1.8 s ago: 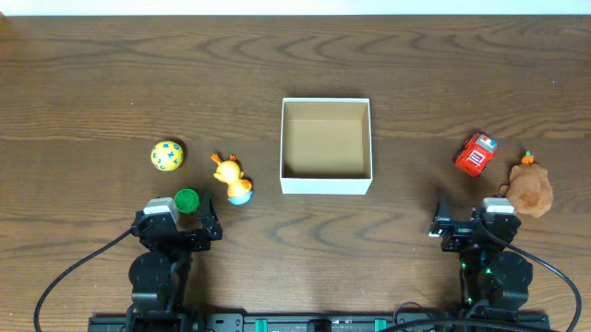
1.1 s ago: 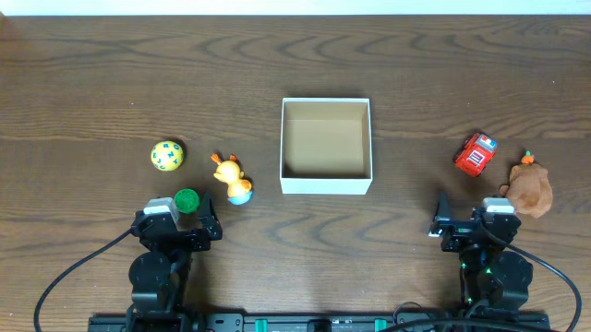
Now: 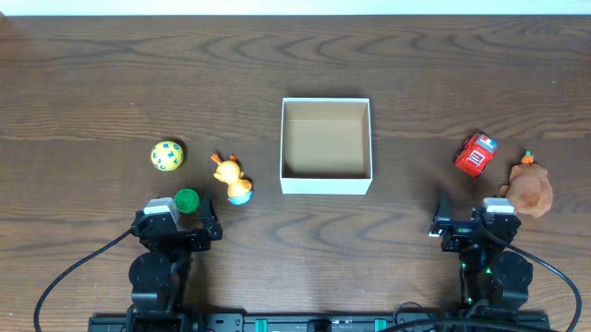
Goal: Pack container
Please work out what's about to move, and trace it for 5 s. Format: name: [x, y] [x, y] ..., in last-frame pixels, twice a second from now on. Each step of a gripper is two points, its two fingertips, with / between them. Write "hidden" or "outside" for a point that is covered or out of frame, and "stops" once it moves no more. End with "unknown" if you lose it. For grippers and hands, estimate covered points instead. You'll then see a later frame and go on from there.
red toy fire truck: [476, 154] [476, 154] [476, 154] [476, 154] [476, 154] [475, 154] [473, 153] [473, 153] [473, 145] [442, 99] [373, 111]
robot's left gripper: [161, 199]/[207, 194] [161, 197]/[207, 192] [159, 182]/[206, 173] [159, 168]/[207, 158] [159, 174]/[207, 164] stops
robot's right gripper: [442, 193]/[492, 197] [444, 189]/[493, 194] [453, 153]/[503, 161] [466, 104]/[515, 116] [467, 124]/[511, 141] [457, 137]/[497, 155] [463, 142]/[490, 154] [467, 142]/[486, 151] [470, 137]/[487, 145] [440, 83]/[460, 87] [342, 99]/[361, 99]

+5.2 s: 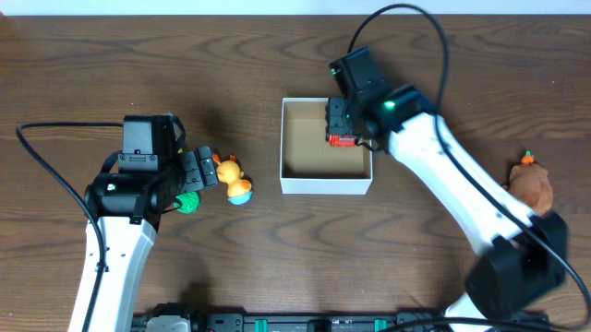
red toy fire truck: [344, 125] [344, 137] [345, 137] [345, 139] stops
robot's right gripper: [335, 117]/[353, 118] [337, 128]/[353, 129] [339, 128]/[356, 129] [340, 129]/[356, 130] [340, 129]/[356, 131] [336, 129]/[360, 131] [336, 129]/[360, 131] [336, 130]/[360, 131] [336, 130]/[360, 131] [336, 130]/[360, 131] [329, 128]/[359, 129]

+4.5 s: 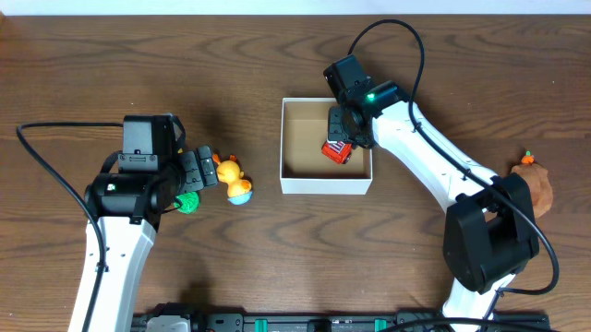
brown plush capybara: [528, 187] [528, 187] [528, 187] [528, 187] [528, 187] [528, 187] [522, 186] [472, 134] [346, 101] [304, 124] [303, 130]
robot's right gripper: [336, 130]/[360, 131] [329, 128]/[359, 129] [337, 107]/[377, 108] [509, 115]/[560, 137] [534, 156]/[581, 181] [510, 177]/[551, 198] [525, 185]/[534, 190] [471, 133]/[479, 135] [340, 112]/[347, 112] [307, 135]/[314, 136] [290, 124]/[324, 124]

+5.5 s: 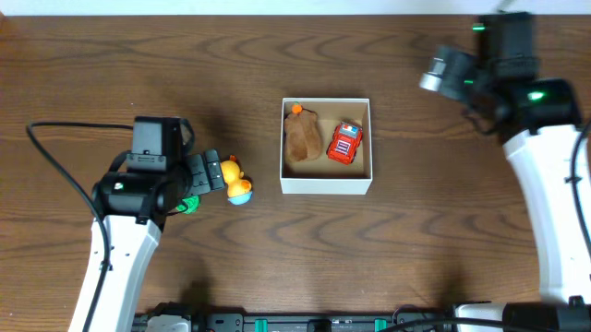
yellow duck toy with blue base: [233, 179] [233, 179] [233, 179] [233, 179] [292, 122] hidden [331, 170] stops
yellow ball with blue letters: hidden hidden [167, 156] [167, 156] [167, 156] [167, 156] hidden hidden [167, 156] [168, 156] [188, 133]
robot's left gripper: [167, 178]/[215, 168] [189, 180]/[232, 166] [215, 193]/[251, 178] [232, 188]/[239, 185] [291, 136]/[292, 137] [323, 148]/[334, 160] [284, 116]/[324, 144] [134, 145]/[176, 124] [150, 172]/[185, 150] [163, 160]/[175, 153] [190, 128]/[203, 126]
robot's right gripper: [444, 69]/[493, 89] [466, 135]/[508, 158] [463, 135]/[504, 158] stops

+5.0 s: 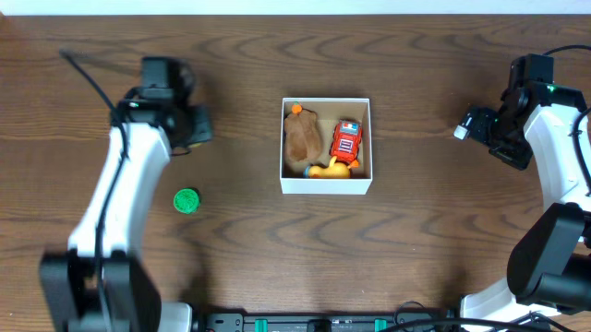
yellow ball with blue letters: [188, 133] hidden [339, 160] [350, 163] stops
robot's left gripper: [190, 128]/[203, 126] [309, 138]/[320, 146] [293, 137]/[329, 163] [157, 135]/[207, 126] [161, 190]/[199, 167] [173, 211]/[208, 187] [170, 209]/[206, 185] [170, 212]/[205, 189] [177, 206]/[197, 193] [189, 175]/[208, 167] [281, 136]/[302, 142]

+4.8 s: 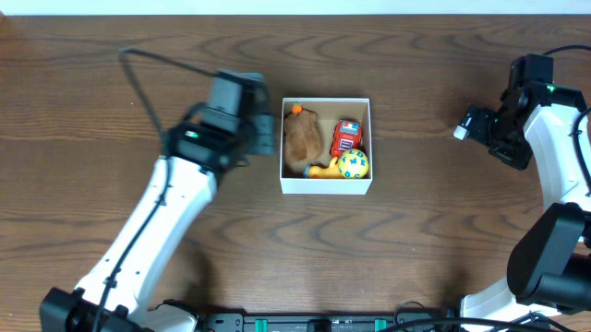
robot's left gripper: [250, 127]/[272, 129] [281, 144]/[311, 154] [200, 116]/[249, 116] [141, 129]/[190, 116] [127, 195]/[179, 180] [126, 210]/[178, 195] [126, 210]/[178, 195] [126, 210]/[178, 195] [126, 210]/[178, 195] [126, 210]/[178, 195] [127, 221]/[179, 206]
robot's right gripper: [461, 136]/[502, 158] [461, 136]/[502, 158] [449, 112]/[492, 126] [430, 70]/[480, 74] [452, 140]/[509, 144] [444, 190]/[498, 194] [441, 186]/[494, 188] [431, 177]/[486, 171] [427, 187]/[479, 181] stops

